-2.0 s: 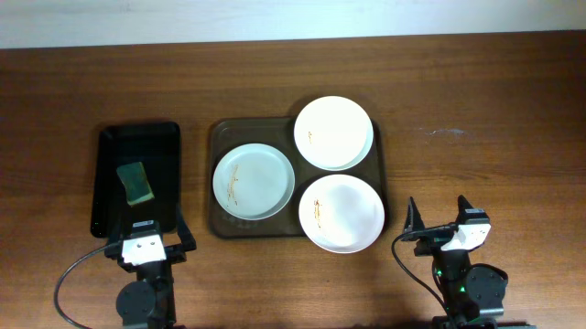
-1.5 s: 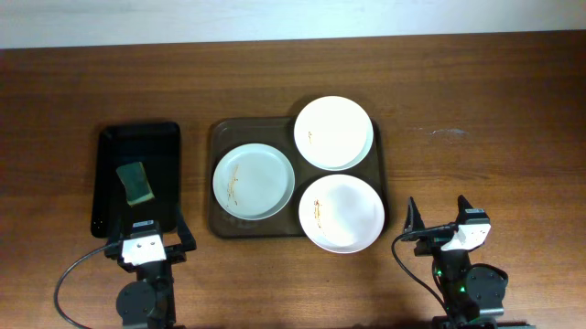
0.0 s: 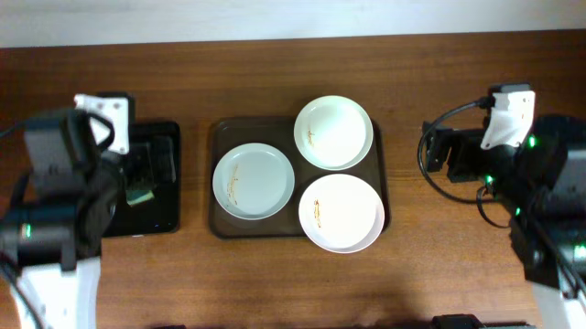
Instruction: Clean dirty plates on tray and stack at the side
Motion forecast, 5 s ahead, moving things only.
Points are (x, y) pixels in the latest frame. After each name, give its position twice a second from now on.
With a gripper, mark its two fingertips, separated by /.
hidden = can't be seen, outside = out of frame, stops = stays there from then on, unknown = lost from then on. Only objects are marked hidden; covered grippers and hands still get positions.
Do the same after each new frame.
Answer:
green and yellow sponge: (136, 183) (136, 183) (136, 183) (136, 183) (137, 181) (139, 178) (192, 181) (235, 171) (242, 199) (221, 160) (224, 175)
robot's left gripper: (109, 143)/(168, 143) (123, 154)/(172, 141) (114, 162)/(160, 144) (122, 166)/(156, 152) (122, 190)/(140, 180) (143, 179)/(143, 179) (217, 173)/(217, 173) (232, 172)/(232, 172) (240, 203)/(240, 203) (219, 156)/(219, 156) (222, 175)/(222, 175)
robot's right gripper: (425, 124)/(481, 119) (302, 143)/(331, 144) (285, 179)/(300, 178) (287, 182)/(287, 181) (288, 181)/(288, 181) (287, 181)/(288, 181) (283, 177)/(284, 177) stops

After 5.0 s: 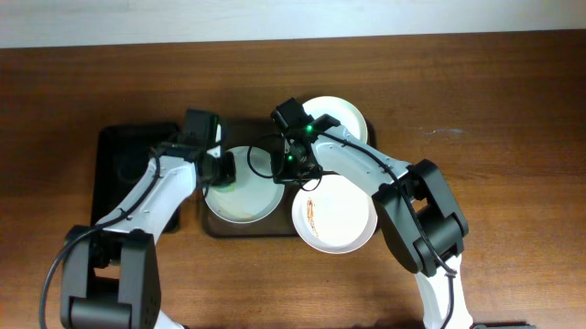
green and yellow sponge: (224, 175) (200, 156) (195, 152) (214, 147) (217, 141) (217, 140) (217, 141) (232, 172) (237, 179) stops
pale blue plate: (244, 185) (276, 156) (284, 122) (379, 99) (459, 154) (475, 166) stops
pale pink plate: (334, 214) (334, 214) (334, 214) (334, 214) (334, 214) (334, 214) (284, 206) (258, 192) (254, 190) stops
robot's left gripper: (222, 175)/(222, 175) (194, 153)/(194, 153) (194, 150)/(194, 150) (210, 147)/(210, 147) (214, 140)/(214, 140) (214, 140)/(214, 140) (214, 140)/(214, 140) (226, 160)/(226, 160) (250, 205)/(250, 205) (243, 183)/(243, 183) (229, 193)/(229, 193)
robot's right gripper: (282, 180)/(282, 180) (307, 153)/(308, 153) (315, 119)/(316, 119) (411, 104)/(411, 104) (511, 176)/(514, 180) (373, 191)/(393, 198) (343, 205)/(343, 205) (297, 191)/(297, 191) (293, 194)/(294, 194) stops

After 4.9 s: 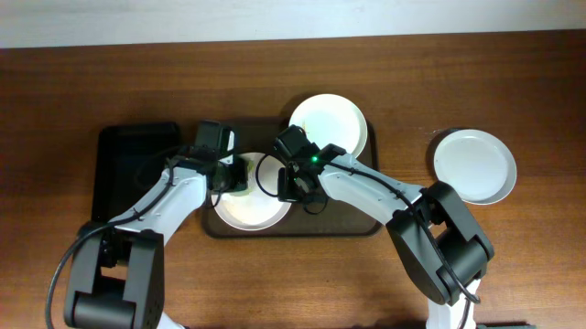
green and yellow sponge: (240, 176) (243, 186) (256, 189) (222, 164) (222, 164) (222, 164) (221, 165) (220, 166) (220, 166) (225, 163) (251, 165)
pale pink plate: (252, 191) (252, 196) (253, 196) (336, 165) (370, 147) (433, 138) (484, 162) (478, 162) stops
cream white plate: (328, 131) (328, 131) (328, 131) (328, 131) (328, 131) (328, 131) (328, 131) (328, 131) (330, 121) (301, 158) (285, 171)
robot's left gripper: (240, 176)/(240, 176) (244, 186)/(244, 186) (259, 191)/(259, 191) (219, 166)/(219, 166) (218, 166)/(218, 166) (218, 167)/(218, 167) (217, 167)/(217, 167) (216, 168)/(216, 168) (216, 168)/(216, 168) (215, 163)/(215, 163) (247, 156)/(247, 156)
robot's right gripper: (292, 195)/(292, 195) (292, 196)/(292, 196) (292, 196)/(292, 196) (379, 164)/(379, 164) (412, 134)/(412, 134) (505, 144)/(505, 144) (522, 176)/(529, 183) (365, 104)/(386, 112) (364, 124)/(367, 125) (317, 175)/(334, 173) (319, 177)/(320, 177)

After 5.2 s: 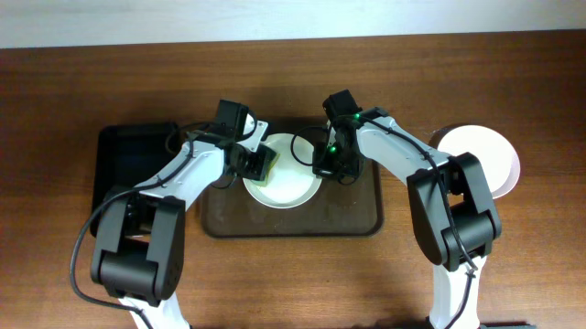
green and yellow sponge: (265, 166) (261, 169) (262, 170) (268, 169) (255, 178) (266, 160) (249, 149) (242, 121) stops
cream white plate: (282, 170) (281, 170) (280, 171) (281, 172) (279, 174) (279, 174) (307, 158) (351, 125) (371, 116) (377, 125) (430, 140)
robot's left gripper: (262, 166)/(262, 166) (265, 164)/(265, 164) (263, 156)/(263, 156) (266, 174)/(266, 174) (250, 181)/(250, 181) (273, 154)/(273, 154) (242, 122)/(242, 122) stops
robot's right gripper: (319, 177)/(319, 177) (318, 178)/(318, 178) (318, 178)/(318, 178) (318, 179)/(318, 179) (317, 178)/(317, 178) (317, 178)/(317, 178) (323, 180)/(323, 180) (404, 139)/(404, 139) (410, 120)/(411, 120) (409, 130)/(409, 130) (527, 154)/(528, 154)

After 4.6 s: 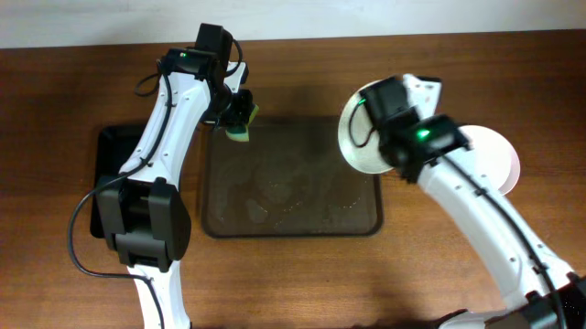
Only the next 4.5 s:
green and yellow sponge: (242, 123) (242, 123) (200, 137) (131, 160) (142, 186) stops
cream white plate: (378, 127) (448, 145) (476, 155) (477, 160) stops
robot's left gripper: (241, 121)/(241, 121) (242, 121)/(242, 121) (236, 111)/(236, 111) (131, 157)/(131, 157) (121, 146)/(157, 133) (113, 122)/(163, 106) (115, 122)/(165, 105) (115, 122)/(165, 106) (114, 122)/(164, 106) (99, 182)/(153, 167)
robot's right gripper: (419, 130)/(419, 130) (525, 165)/(525, 165) (509, 153)/(531, 171) (402, 114)/(438, 122) (413, 110)/(454, 118) (455, 111)/(516, 122) (430, 173)/(483, 172) (411, 199)/(458, 196) stops

